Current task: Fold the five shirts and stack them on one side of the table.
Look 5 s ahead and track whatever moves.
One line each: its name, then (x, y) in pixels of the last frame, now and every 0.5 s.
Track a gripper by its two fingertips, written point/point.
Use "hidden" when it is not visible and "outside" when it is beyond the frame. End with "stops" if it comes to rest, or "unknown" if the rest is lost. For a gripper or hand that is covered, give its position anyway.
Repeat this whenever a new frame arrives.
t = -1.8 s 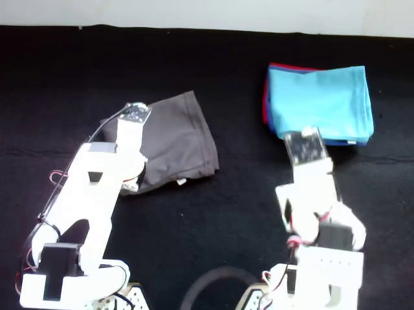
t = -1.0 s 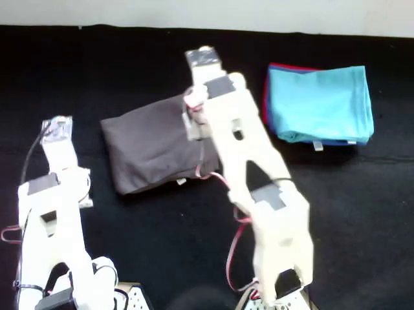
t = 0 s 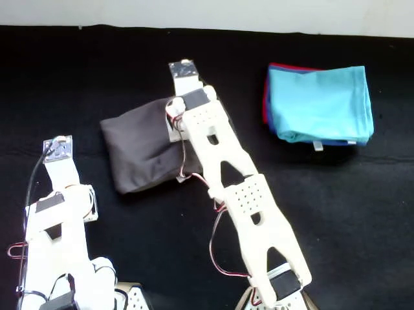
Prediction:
folded gray shirt: (162, 143) (164, 141) (231, 108) (285, 107) (286, 104) (296, 95) (307, 99) (318, 103) (320, 105) (322, 106) (324, 106)
right gripper: (190, 126)/(198, 124) (196, 120)/(204, 118) (253, 75)/(260, 73) (304, 76)/(312, 74) (304, 78)/(312, 76) (315, 64)/(322, 62) (335, 74)/(342, 72) (354, 85)/(362, 83) (346, 85)/(353, 84) (337, 86)/(345, 86) (345, 88)/(352, 88)

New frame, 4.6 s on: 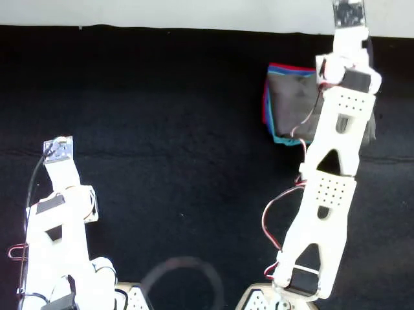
left gripper: (79, 194)/(86, 193) (79, 194)/(86, 193) (79, 194)/(86, 193) (79, 194)/(86, 193) (79, 194)/(86, 193) (79, 194)/(86, 193) (79, 194)/(86, 193) (79, 194)/(86, 193) (32, 189)/(39, 186) outside outside
right gripper: (335, 86)/(343, 86) (347, 88)/(355, 88) (359, 90)/(367, 91) (359, 98)/(367, 99) (366, 79)/(374, 81) (333, 82)/(341, 84) (318, 90)/(325, 91) (302, 98)/(310, 99) (297, 74)/(304, 75) (273, 102)/(280, 101) (269, 127)/(277, 125)

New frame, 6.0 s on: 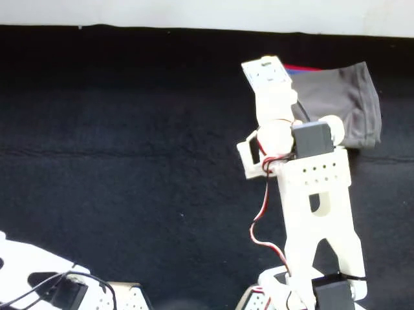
white printed shirt: hidden hidden hidden (95, 122) (133, 151) (149, 165) (149, 165) (149, 165) (157, 164) (167, 161) (180, 166)
left gripper: outside outside (43, 76)/(52, 75) (140, 107)/(149, 109) (145, 111)/(178, 113) (49, 139)/(91, 140) (5, 197)/(26, 185) outside outside outside (38, 179)/(73, 174)
right gripper: (270, 131)/(278, 129) (270, 131)/(278, 129) (305, 127)/(313, 126) (307, 127)/(315, 126) (307, 127)/(315, 126) (254, 133)/(265, 131) (157, 144)/(175, 132) (118, 165)/(134, 152) (150, 151)/(163, 141) (196, 128)/(206, 123) (242, 130)/(250, 128)

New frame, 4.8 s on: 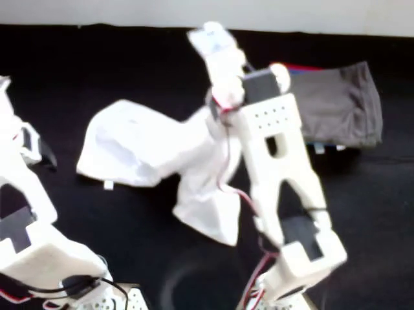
white printed shirt: (173, 160) (190, 174) (197, 180) (195, 180) (190, 178) (179, 172) (169, 172) (162, 175) (157, 177) stops
left gripper: (21, 179)/(56, 172) (65, 178)/(98, 177) (91, 182)/(122, 186) (103, 186)/(120, 189) (107, 176)/(113, 178) (87, 162)/(93, 163) (64, 176)/(71, 176) (57, 196)/(63, 195) (51, 212)/(57, 211) stops
right gripper: (224, 114)/(232, 112) (269, 154)/(277, 151) (287, 170)/(295, 167) (281, 175)/(289, 172) (258, 192)/(266, 188) (237, 194)/(245, 189) (222, 177)/(231, 170) (183, 159)/(197, 149) (149, 146)/(167, 133) (151, 140)/(164, 131) (150, 144)/(164, 134)

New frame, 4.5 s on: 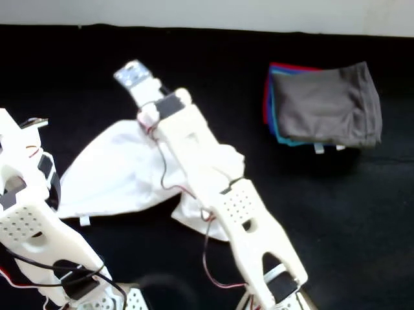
left gripper: (51, 212)/(57, 211) (53, 210)/(59, 209) (55, 209)/(61, 208) (59, 206)/(65, 204) (53, 201)/(59, 199) (49, 194)/(55, 193) stops
right gripper: (151, 140)/(164, 131) (150, 144)/(164, 134) (155, 145)/(163, 140) (165, 130)/(172, 125) (168, 123)/(175, 118) (175, 160)/(182, 154) (183, 192)/(193, 182) (187, 196)/(201, 182) (182, 220)/(190, 209) (175, 215)/(186, 201) (188, 228)/(197, 216)

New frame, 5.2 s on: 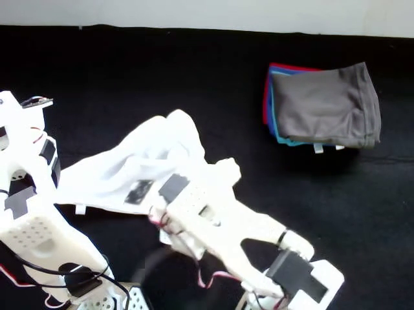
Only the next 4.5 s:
white printed shirt: (158, 178) (164, 180) (169, 181) (170, 178) (177, 170) (190, 153) (199, 143) (198, 159) (191, 169) (184, 178)
left gripper: (49, 194)/(55, 193) (58, 191)/(64, 190) (71, 186)/(77, 186) (74, 186)/(80, 186) (81, 173)/(87, 174) (84, 137)/(91, 139) (85, 133)/(92, 135) (97, 170)/(107, 172) (101, 192)/(116, 196) (106, 215)/(126, 219)
right gripper: (195, 236)/(202, 225) (221, 238)/(235, 220) (230, 239)/(236, 232) (236, 220)/(243, 215) (256, 178)/(263, 174) (285, 127)/(293, 125) (302, 95)/(311, 93) (295, 120)/(304, 118) (287, 145)/(296, 142) (278, 170)/(287, 167)

